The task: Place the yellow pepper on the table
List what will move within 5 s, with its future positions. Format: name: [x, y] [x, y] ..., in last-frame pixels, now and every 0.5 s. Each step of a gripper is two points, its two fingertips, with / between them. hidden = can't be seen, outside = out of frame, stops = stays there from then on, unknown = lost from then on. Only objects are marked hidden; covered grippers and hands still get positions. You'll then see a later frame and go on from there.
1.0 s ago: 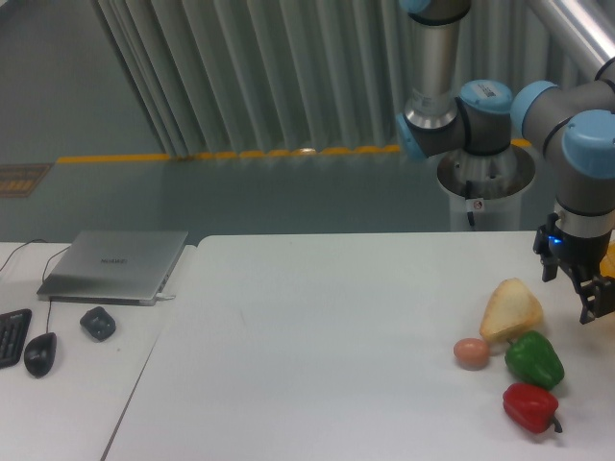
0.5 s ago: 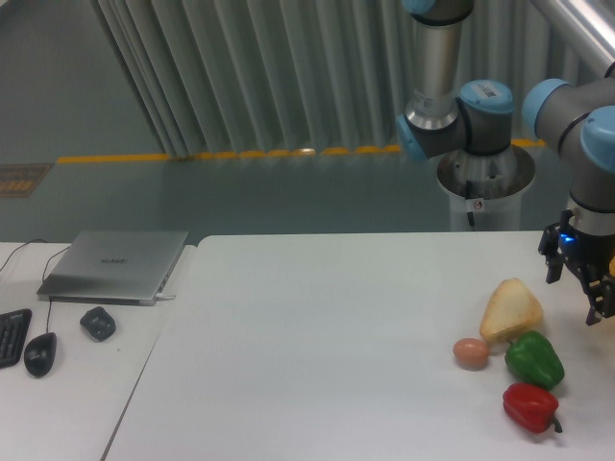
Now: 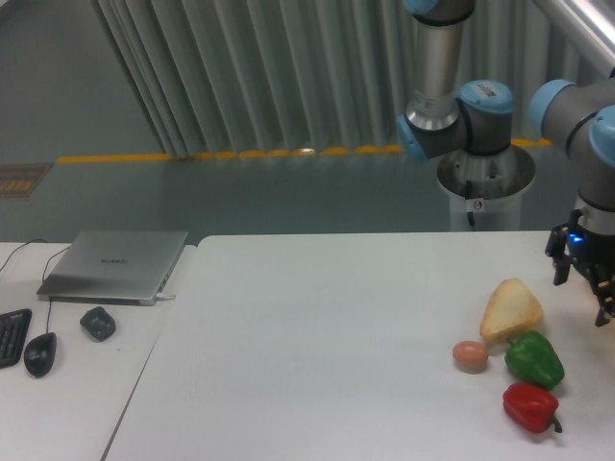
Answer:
brown egg: [470, 355] [470, 364] [471, 375] [470, 379] [471, 372] [471, 363] [471, 364] [471, 370] stops
gripper: [598, 319]/[558, 282] outside outside outside outside outside outside outside outside outside outside

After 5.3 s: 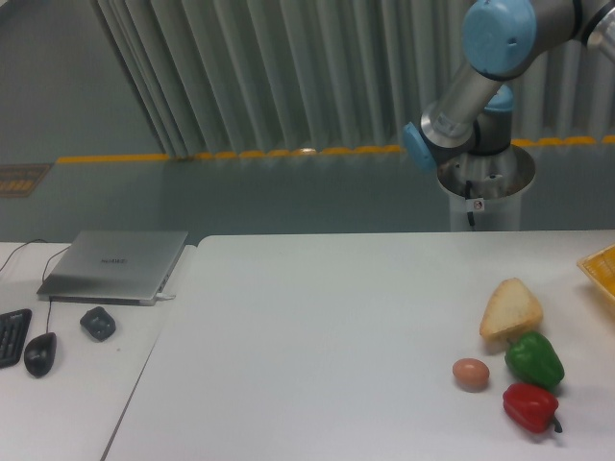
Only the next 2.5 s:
yellow bell pepper: hidden hidden hidden [613, 350] [605, 359] [594, 365]
gripper: outside outside outside outside outside/[597, 339] outside/[581, 346]

